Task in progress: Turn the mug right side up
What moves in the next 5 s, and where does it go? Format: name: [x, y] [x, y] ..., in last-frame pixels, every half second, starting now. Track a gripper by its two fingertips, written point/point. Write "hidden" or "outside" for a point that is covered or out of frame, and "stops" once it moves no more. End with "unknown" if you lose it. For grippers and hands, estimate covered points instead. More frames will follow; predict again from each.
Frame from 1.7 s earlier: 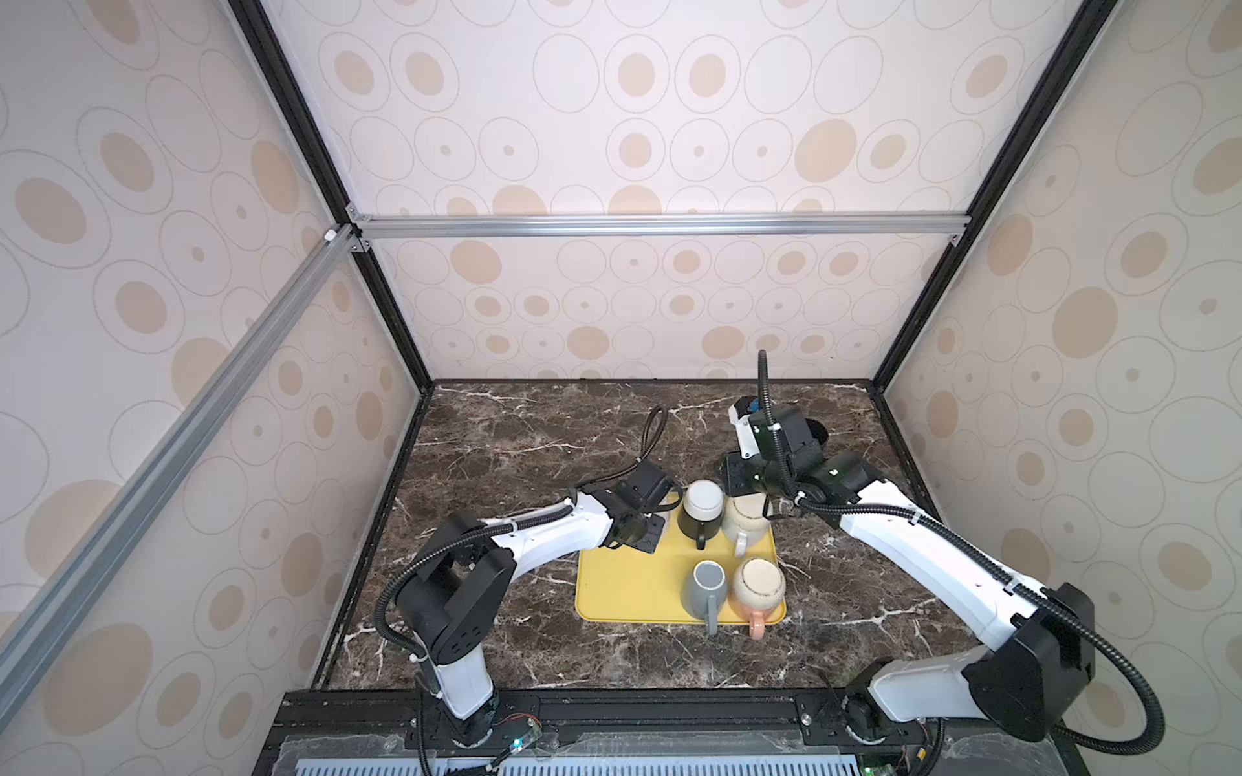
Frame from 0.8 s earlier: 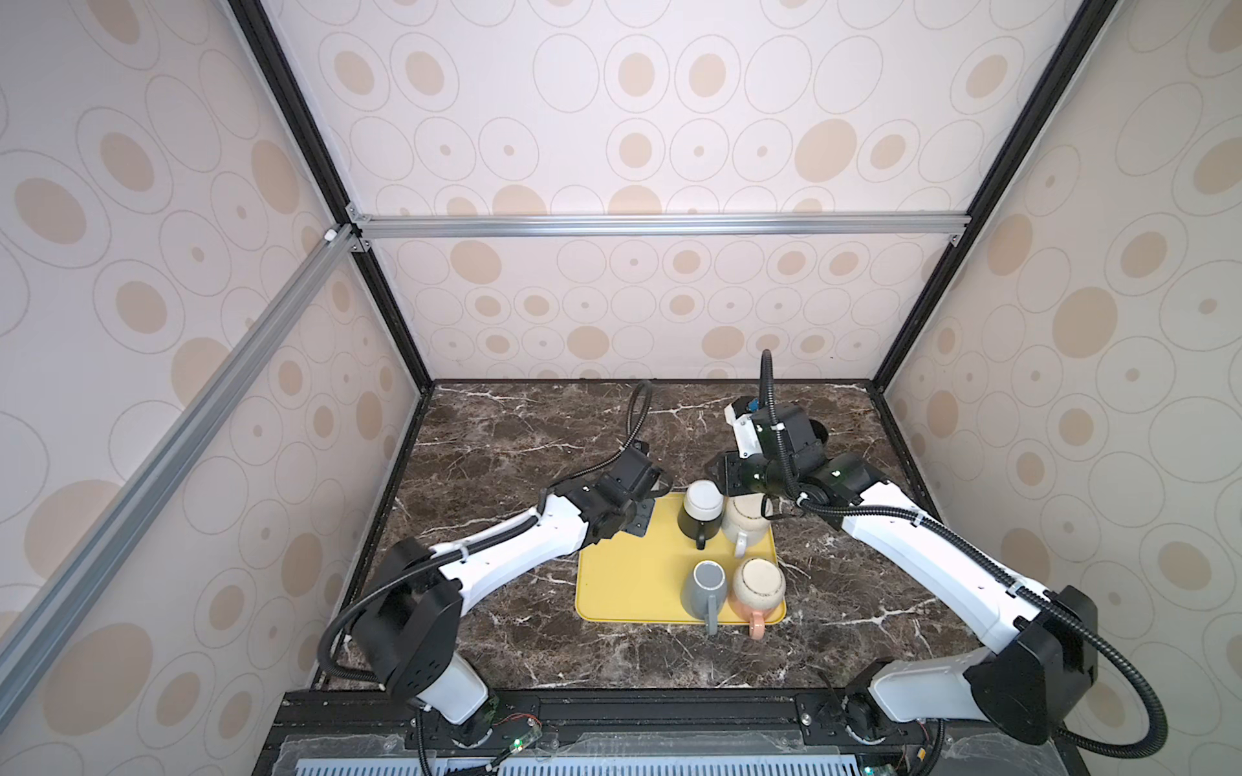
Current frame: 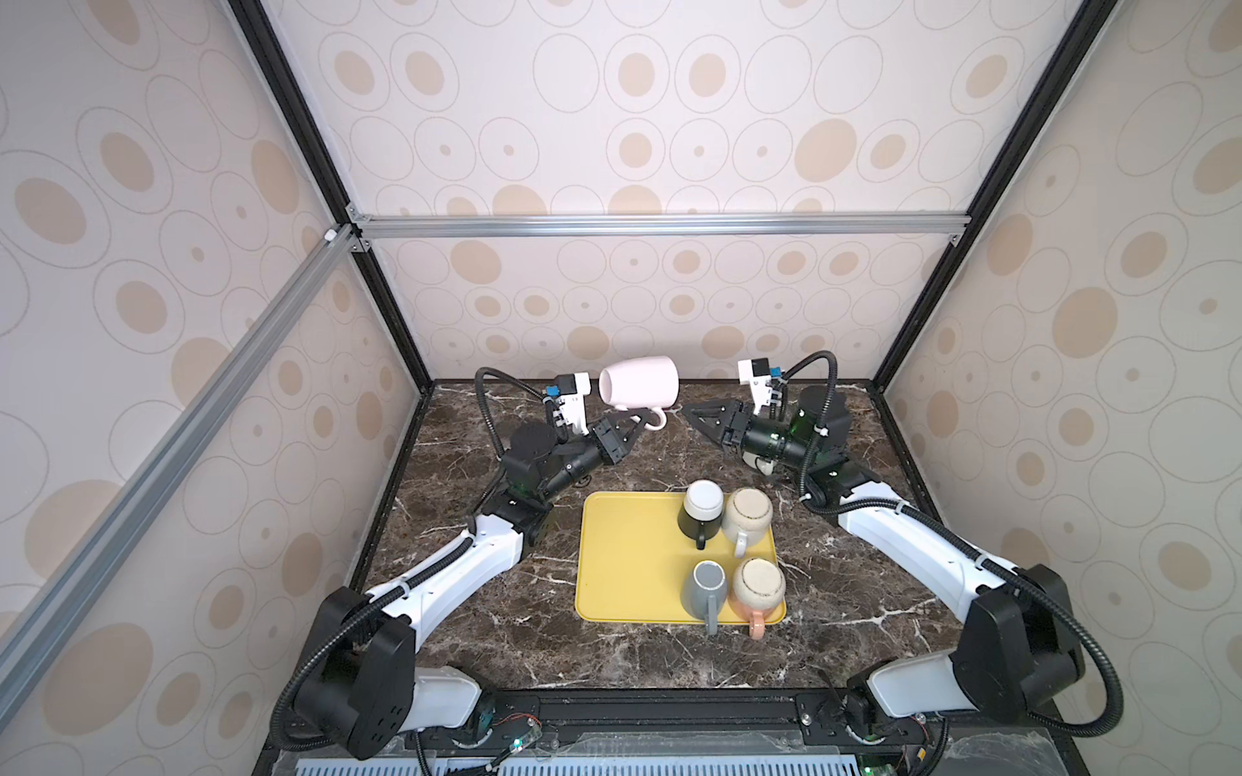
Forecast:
pale pink mug: [639, 386] [640, 376] [642, 376] [640, 379] [663, 390] [689, 404] [716, 413] [726, 419] [728, 428] [728, 434] [726, 438]
left gripper: [639, 417]/[646, 423] [639, 407]/[646, 413] [641, 407]/[649, 413] [640, 407]/[653, 417] [609, 410]/[623, 416] [603, 433]/[613, 442] [607, 438]/[617, 448] stops
right gripper: [683, 407]/[689, 421] [672, 399]/[678, 413] [659, 399]/[667, 413] [655, 404]/[659, 413] [675, 410]/[679, 416] [699, 419]/[702, 425] [724, 429]/[730, 433] [730, 436]/[737, 438] [728, 446]/[736, 448] [726, 452]/[734, 454] [724, 456]/[734, 458]

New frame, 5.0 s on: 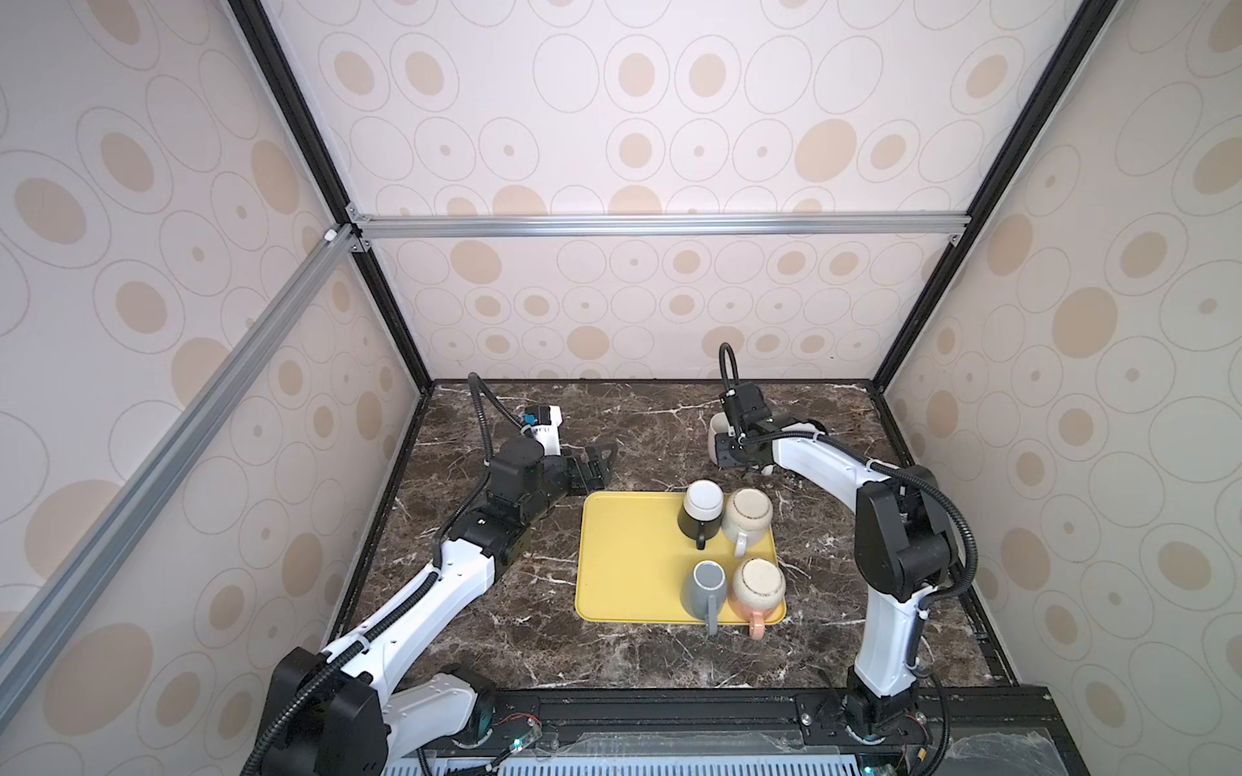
left gripper: [607, 446]/[617, 458] [605, 449]/[615, 460] [603, 451]/[613, 462] [610, 463]/[620, 475] [635, 504]/[645, 517] [659, 546]/[670, 559] [682, 583]/[696, 594] [700, 608]/[721, 612] [713, 621]/[740, 623] stops
right gripper: [724, 456]/[734, 458] [721, 458]/[736, 460] [720, 460]/[738, 462] [722, 462]/[741, 465] [731, 463]/[745, 472] [739, 463]/[750, 478] [746, 464]/[754, 483] stops

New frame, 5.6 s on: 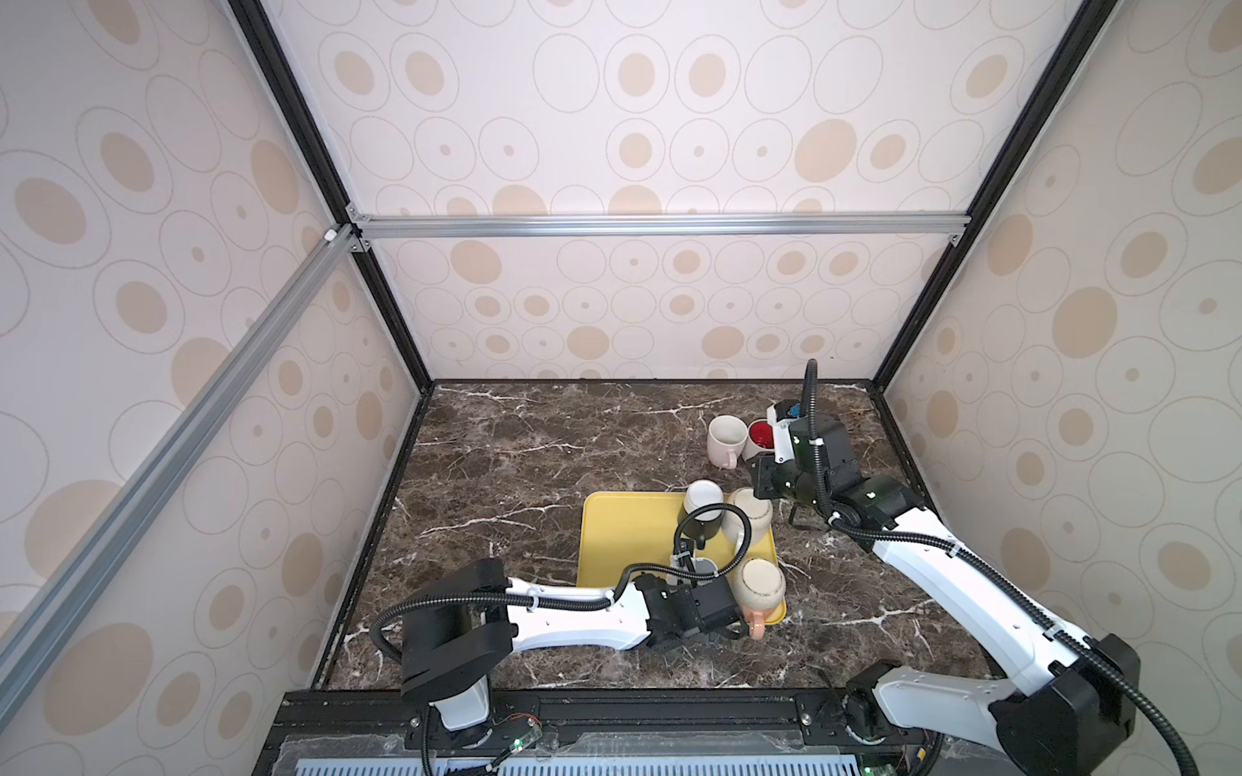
gray mug: [704, 592] [704, 592] [704, 592] [704, 592] [697, 586] [660, 533] [611, 456] [639, 402] [646, 386] [645, 378] [645, 375]
left gripper: [702, 623]/[730, 625] [704, 621]/[726, 623] [708, 621]/[718, 623] [708, 621]/[718, 623] [702, 617]/[712, 619] [665, 565]/[674, 568] [615, 485]/[623, 489] [643, 432]/[651, 438] [650, 421]/[658, 426] stops
right gripper: [751, 468]/[759, 487] [751, 468]/[759, 487] [751, 468]/[759, 487] [751, 468]/[759, 487] [751, 468]/[759, 487] [742, 466]/[749, 485] [726, 464]/[734, 481] [688, 431]/[696, 446] [680, 403]/[688, 417] [670, 400]/[678, 413] [657, 399]/[664, 410]

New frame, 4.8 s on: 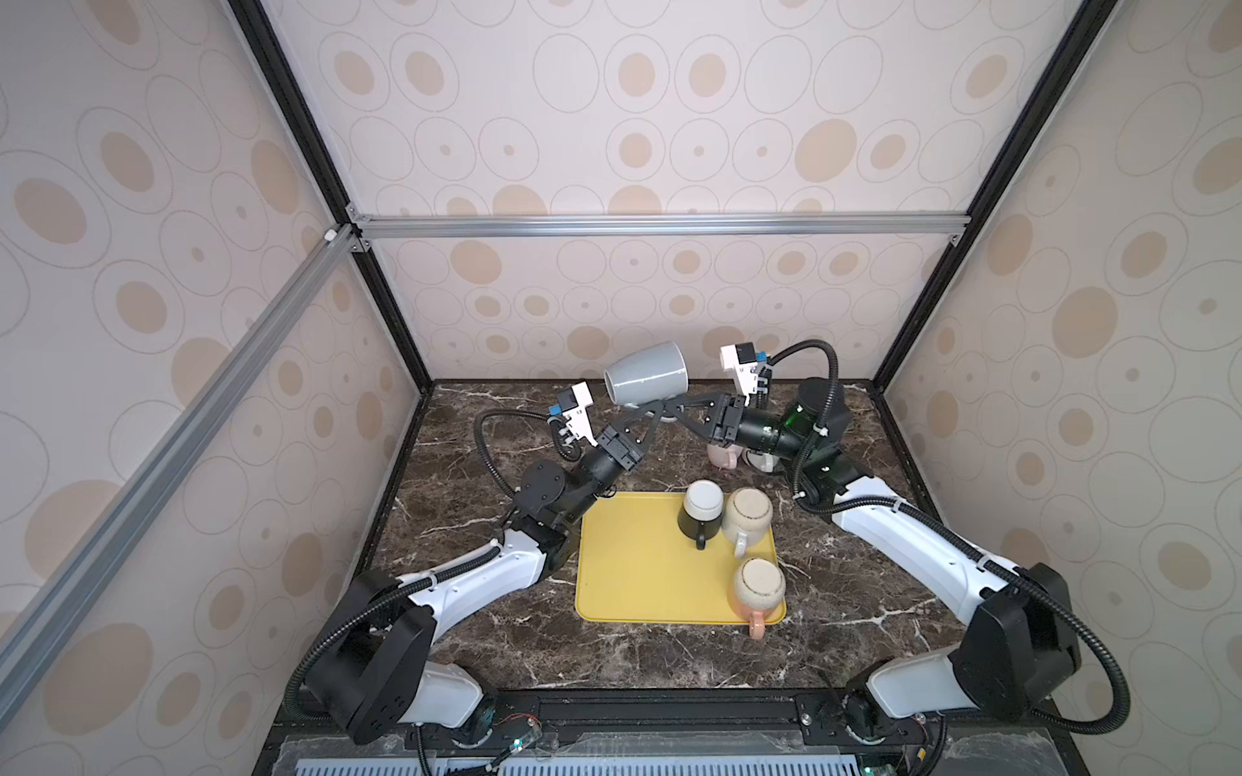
gray mug: [646, 378] [642, 371] [656, 378] [668, 395] [677, 419] [683, 426] [685, 432] [685, 436] [685, 441] stops
left gripper: [650, 415]/[658, 421] [644, 405]/[656, 415] [632, 421]/[645, 430] [621, 432]/[633, 442] [613, 440]/[624, 450] [610, 445]/[622, 456] [613, 448]/[625, 458] stops
right gripper: [660, 400]/[668, 413] [654, 398]/[658, 405] [669, 400]/[673, 407] [679, 414]/[684, 418] [681, 437]/[689, 439] [679, 447]/[687, 449] [678, 453]/[685, 455] [679, 458]/[687, 460] [681, 463]/[689, 465] stops

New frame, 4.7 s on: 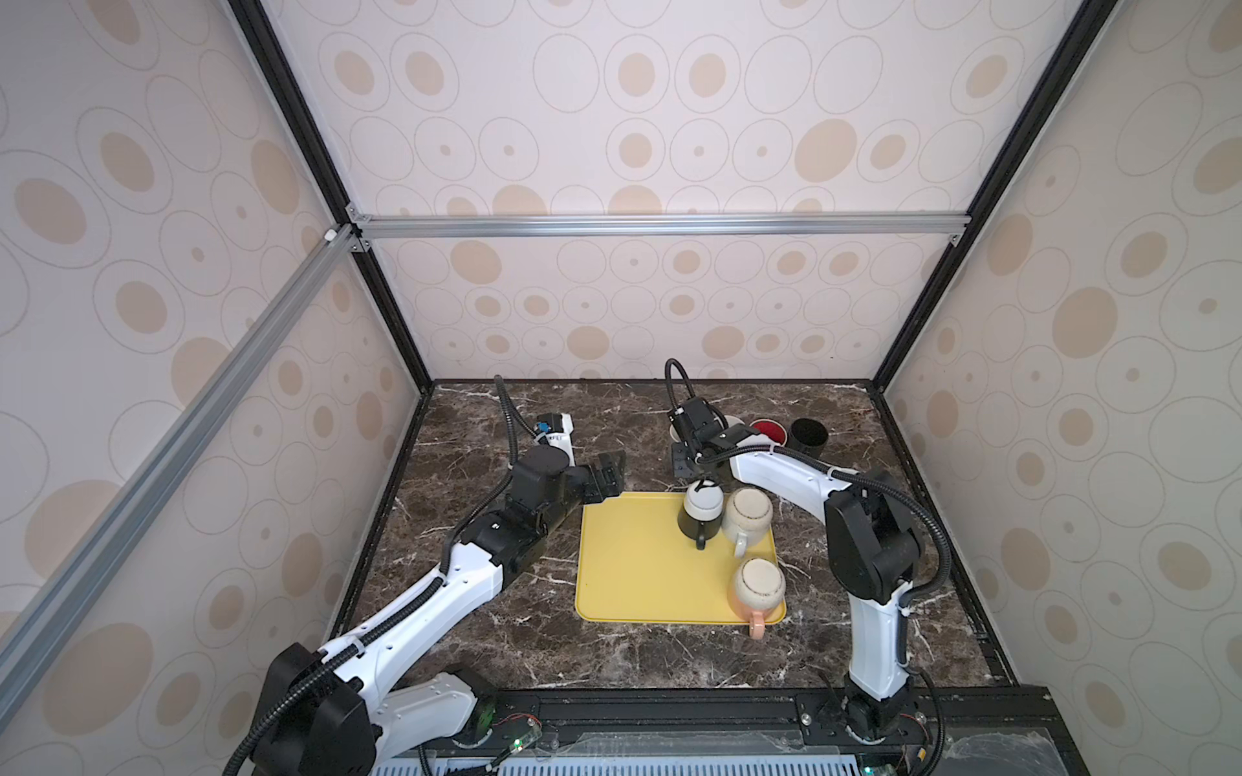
left gripper: [615, 452]/[627, 464] [615, 454]/[627, 466] [612, 458]/[624, 469] [616, 478]/[629, 489] [637, 508]/[650, 518] [668, 533]/[685, 541] [687, 543]/[708, 549] [690, 542]/[711, 547] stops
right gripper: [681, 468]/[691, 469] [677, 467]/[695, 469] [679, 462]/[697, 466] [688, 454]/[700, 468] [691, 468]/[699, 487] [708, 481]/[716, 501] [734, 483]/[741, 501] [738, 482]/[746, 501] [743, 481]/[751, 501] stops

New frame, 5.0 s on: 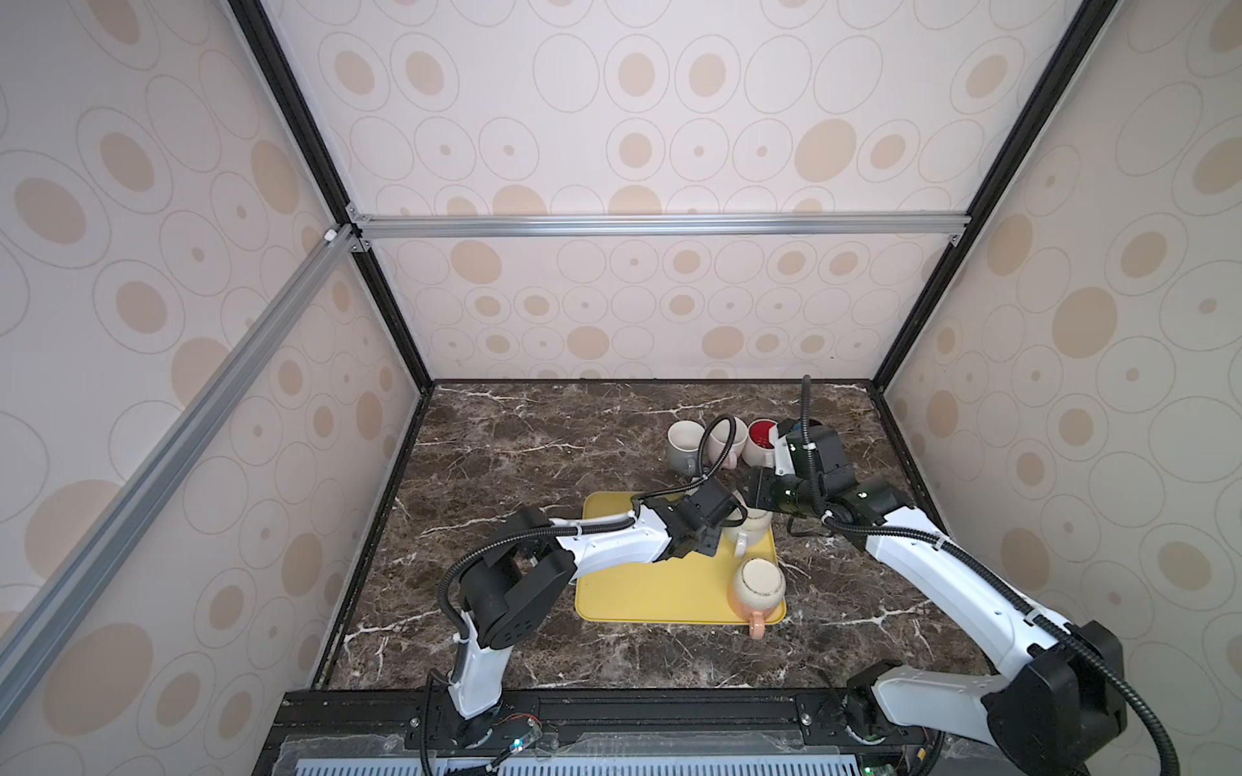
black and white mug: [701, 510] [700, 510] [691, 505] [669, 496] [628, 435] [638, 416] [638, 408] [655, 409] stops
left gripper: [697, 539]/[706, 541] [696, 539]/[706, 541] [687, 535]/[697, 537] [663, 529]/[673, 530] [627, 463]/[635, 469] [637, 450]/[644, 455] [638, 442]/[645, 448] [654, 442]/[661, 448] [658, 441]/[667, 448] [654, 440]/[671, 452] [641, 444]/[658, 453]
right gripper: [749, 481]/[757, 501] [749, 481]/[757, 501] [746, 480]/[754, 499] [739, 476]/[746, 495] [711, 460]/[719, 477] [695, 434]/[702, 450] [692, 433]/[700, 448] [677, 437]/[685, 451] [673, 435]/[679, 445] stops

